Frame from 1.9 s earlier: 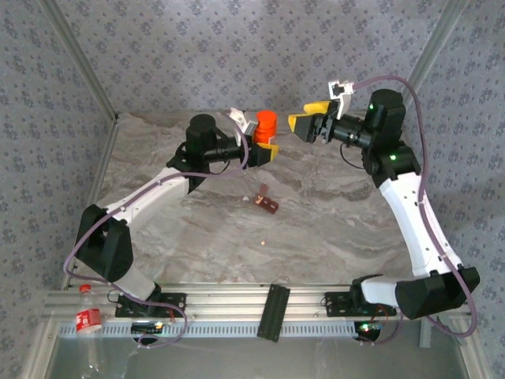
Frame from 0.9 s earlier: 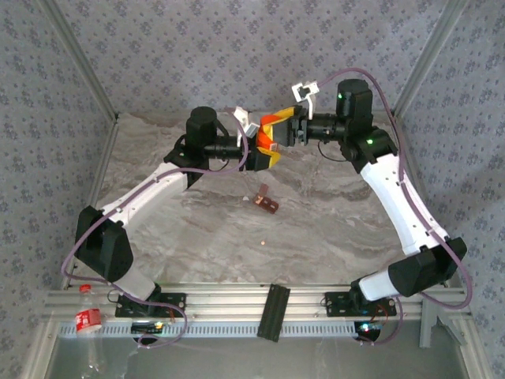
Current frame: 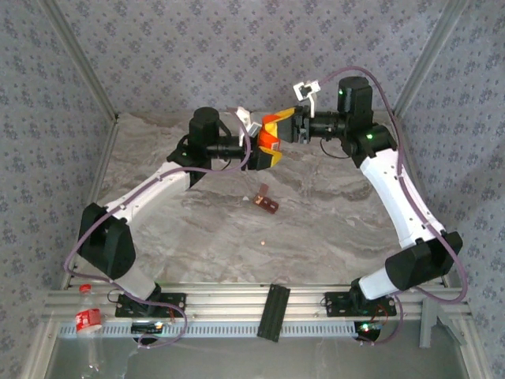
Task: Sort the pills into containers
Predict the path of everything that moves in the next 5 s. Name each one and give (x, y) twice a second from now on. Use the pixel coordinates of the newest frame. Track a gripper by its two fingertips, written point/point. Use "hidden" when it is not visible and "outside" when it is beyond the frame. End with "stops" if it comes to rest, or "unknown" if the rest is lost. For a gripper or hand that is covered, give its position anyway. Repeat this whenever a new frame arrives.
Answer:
robot's left gripper: (278, 143)/(281, 155) (282, 141)/(285, 153) (284, 142)/(286, 153) (278, 135)/(286, 147) (275, 131)/(288, 140) (271, 127)/(284, 137) (271, 130)/(280, 141) (272, 132)/(281, 143) (268, 137)/(278, 147) (266, 136)/(276, 147) (265, 130)/(275, 142)
robot's right gripper: (269, 125)/(272, 121) (275, 125)/(278, 120) (278, 125)/(281, 120) (272, 121)/(278, 117) (279, 116)/(288, 116) (307, 102)/(319, 107) (298, 91)/(309, 97) (272, 113)/(282, 116) (269, 120)/(278, 123) (275, 123)/(288, 126) (280, 106)/(296, 107)

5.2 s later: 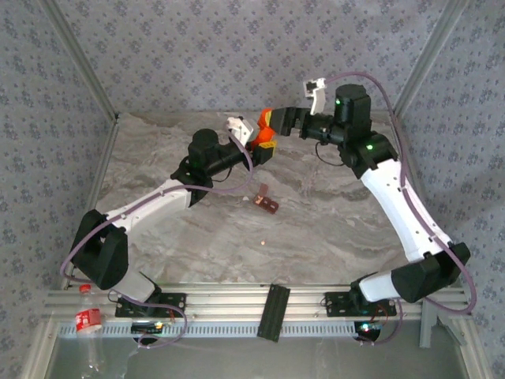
orange bottle cap: (268, 116) (271, 116) (274, 118) (277, 119) (275, 119) (275, 119) (275, 118) (275, 118) (275, 118) (276, 118) (282, 120)
robot's left gripper: (265, 129)/(276, 141) (267, 131)/(277, 143) (269, 130)/(278, 142) (272, 133)/(279, 147) (272, 135)/(279, 148) (273, 135)/(280, 148) (274, 134)/(281, 147) (274, 134)/(281, 147) (274, 134)/(281, 147) (273, 132)/(280, 145) (278, 139)/(283, 151)
robot's right gripper: (268, 116)/(285, 116) (264, 123)/(278, 122) (278, 125)/(284, 122) (289, 111)/(301, 109) (267, 112)/(282, 110) (260, 124)/(273, 120) (265, 120)/(280, 116) (268, 117)/(278, 115) (267, 117)/(277, 114) (265, 116)/(274, 113) (279, 123)/(280, 118)

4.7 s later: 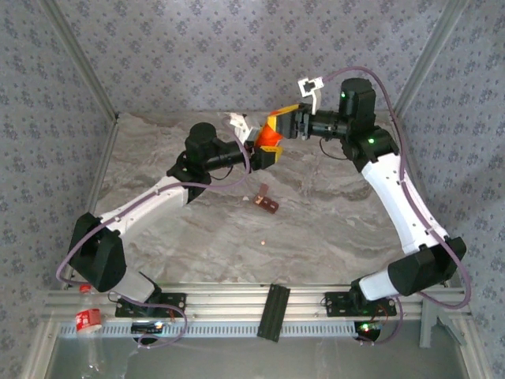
robot's right gripper: (269, 119)/(276, 115) (280, 124)/(280, 118) (279, 99)/(294, 102) (276, 113)/(298, 119) (277, 123)/(286, 126) (282, 116)/(287, 118) (276, 113)/(281, 111) (267, 123)/(276, 118) (264, 126)/(274, 120) (271, 116)/(277, 114) (263, 118)/(271, 112)

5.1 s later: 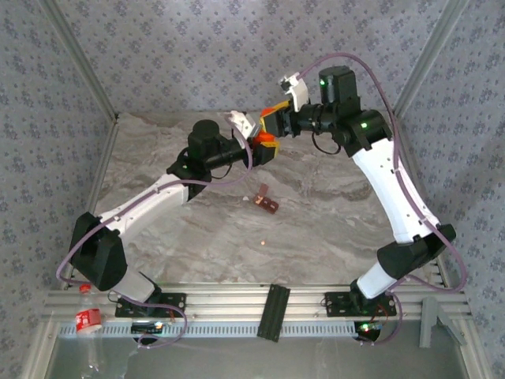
orange pill bottle: (264, 135) (265, 136) (265, 137) (261, 134) (261, 134) (261, 135) (262, 135) (268, 137) (265, 136) (271, 144) (270, 143)
orange bottle cap: (270, 116) (271, 118) (272, 119) (269, 116) (268, 116) (268, 118) (269, 118) (278, 120) (276, 119) (282, 129) (279, 129)
robot's right gripper: (261, 121)/(270, 114) (260, 124)/(270, 117) (264, 128)/(270, 121) (282, 113)/(296, 108) (267, 115)/(290, 118) (263, 117)/(279, 118) (266, 118)/(276, 117) (276, 121)/(279, 118) (282, 110)/(296, 110) (263, 111)/(285, 116) (271, 124)/(288, 128)

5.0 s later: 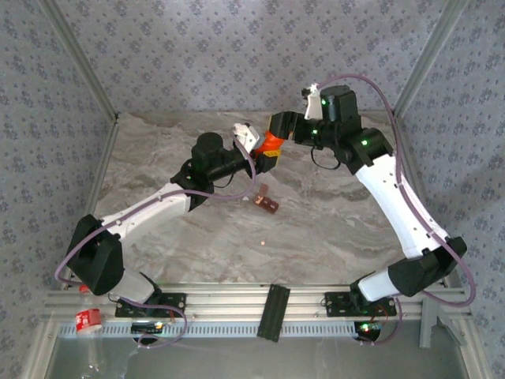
orange pill bottle: (270, 143) (271, 143) (271, 132) (271, 136) (272, 140) (273, 142) (272, 144) (271, 146) (271, 148) (267, 148) (268, 144)
orange bottle cap: (279, 129) (281, 129) (294, 107) (286, 112) (284, 117) (284, 122) (283, 124) (282, 127) (282, 130) stops
robot's right gripper: (271, 124)/(287, 128) (282, 119)/(291, 121) (286, 109)/(294, 107) (276, 114)/(283, 112) (275, 121)/(282, 117) (278, 125)/(285, 122) (274, 127)/(280, 124) (275, 130)/(282, 127) (274, 133)/(281, 130) (271, 133)/(277, 131) (272, 129)/(277, 129)

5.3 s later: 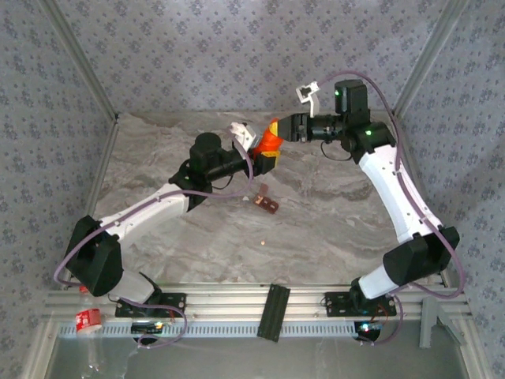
orange pill bottle: (268, 143) (266, 144) (266, 140) (265, 133) (265, 127) (265, 127) (266, 126) (267, 129) (267, 132) stops
orange bottle cap: (278, 126) (275, 128) (275, 122) (274, 114) (273, 108) (273, 107) (273, 107) (273, 110) (273, 113) stops
robot's left gripper: (270, 141)/(279, 152) (268, 142)/(277, 153) (267, 136)/(277, 147) (267, 130)/(277, 141) (269, 124)/(279, 135) (270, 124)/(280, 135) (270, 123)/(280, 134) (273, 128)/(282, 139) (271, 131)/(280, 141) stops
robot's right gripper: (271, 129)/(277, 128) (268, 131)/(275, 130) (265, 128)/(275, 128) (288, 120)/(301, 119) (283, 111)/(295, 111) (272, 110)/(282, 110) (271, 106)/(277, 106) (272, 117)/(279, 112) (270, 117)/(277, 114) stops

